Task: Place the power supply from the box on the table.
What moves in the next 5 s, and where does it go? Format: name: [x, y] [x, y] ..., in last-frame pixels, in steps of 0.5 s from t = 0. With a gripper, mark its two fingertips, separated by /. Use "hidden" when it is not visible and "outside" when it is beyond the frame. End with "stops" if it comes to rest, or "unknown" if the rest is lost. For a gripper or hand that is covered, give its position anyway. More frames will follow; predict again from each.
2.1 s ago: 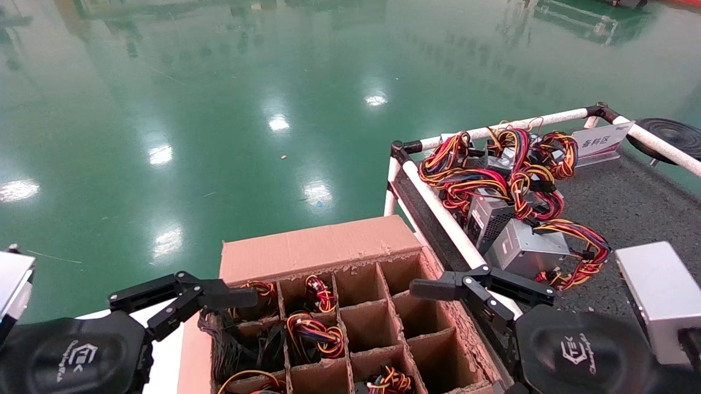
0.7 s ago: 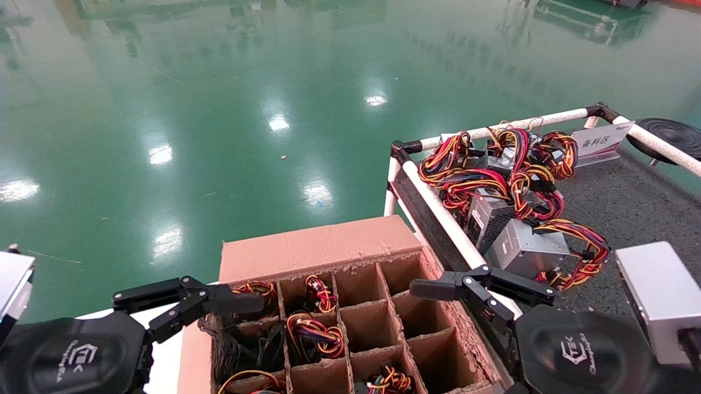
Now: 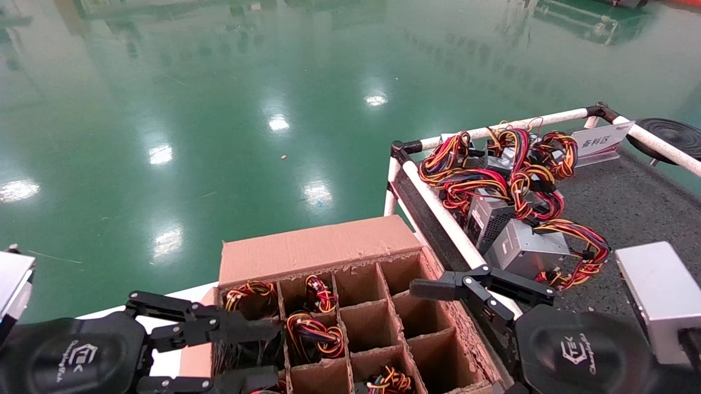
grey power supply with coloured cables: [384, 386] [384, 386] [384, 386] [384, 386] [384, 386] [384, 386] [384, 386] [384, 387] [384, 388] [380, 376] [373, 301]
robot's left gripper: [213, 381]/[217, 333] [218, 362]/[219, 349] [218, 358]/[219, 352] [216, 369]/[219, 343] [207, 393]/[214, 324] outside/[205, 311] outside/[202, 308] stops
robot's right gripper: outside/[411, 317] outside/[411, 317] outside/[411, 318] outside/[413, 329] outside/[418, 362] outside/[398, 359] outside/[387, 365] outside/[381, 383] [372, 387]/[375, 380] [357, 336]/[360, 330] [360, 213]/[363, 208]

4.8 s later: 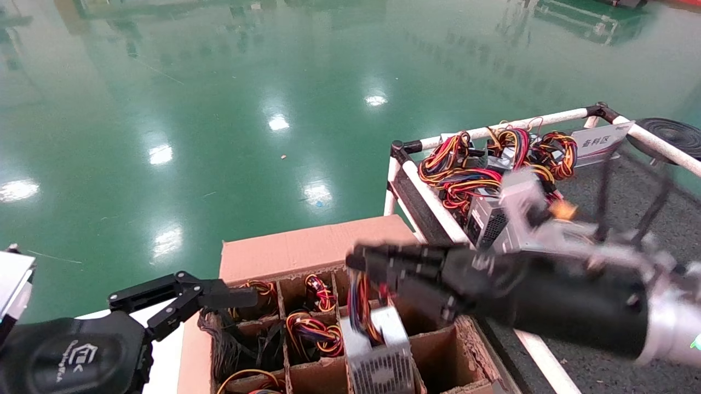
grey power supply with coloured cables: [378, 347] [366, 232] [513, 96] [592, 98] [649, 114] [654, 144] [629, 162] [604, 180] [582, 180] [573, 188] [580, 202]
robot's right gripper: [354, 271]/[358, 266] [399, 79]/[403, 76] outside outside outside outside outside [653, 79]/[659, 78] [616, 95]/[621, 94] [567, 117]/[570, 117] [554, 128]/[556, 128]

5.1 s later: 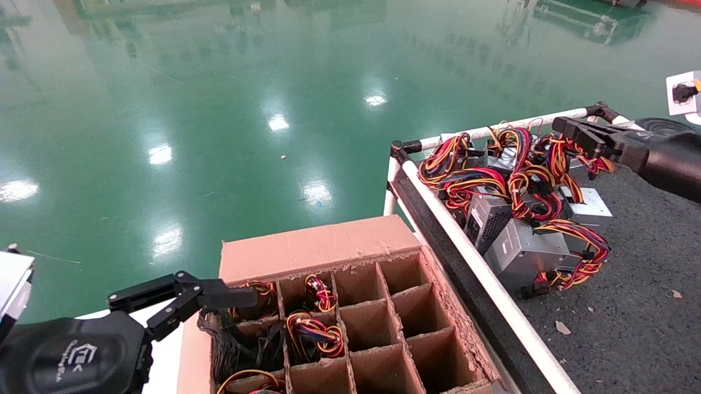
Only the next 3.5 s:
grey power supply with coloured cables: [582, 205] [582, 196] [578, 189] [572, 189] [568, 194] [578, 199] stops
robot's right gripper: [556, 127]/[558, 126] [581, 101]/[584, 100] [579, 103]/[581, 102] [574, 93]/[576, 93] [555, 113]/[558, 112] [560, 136]/[562, 135] [566, 144]/[569, 143] [563, 144]/[573, 141]

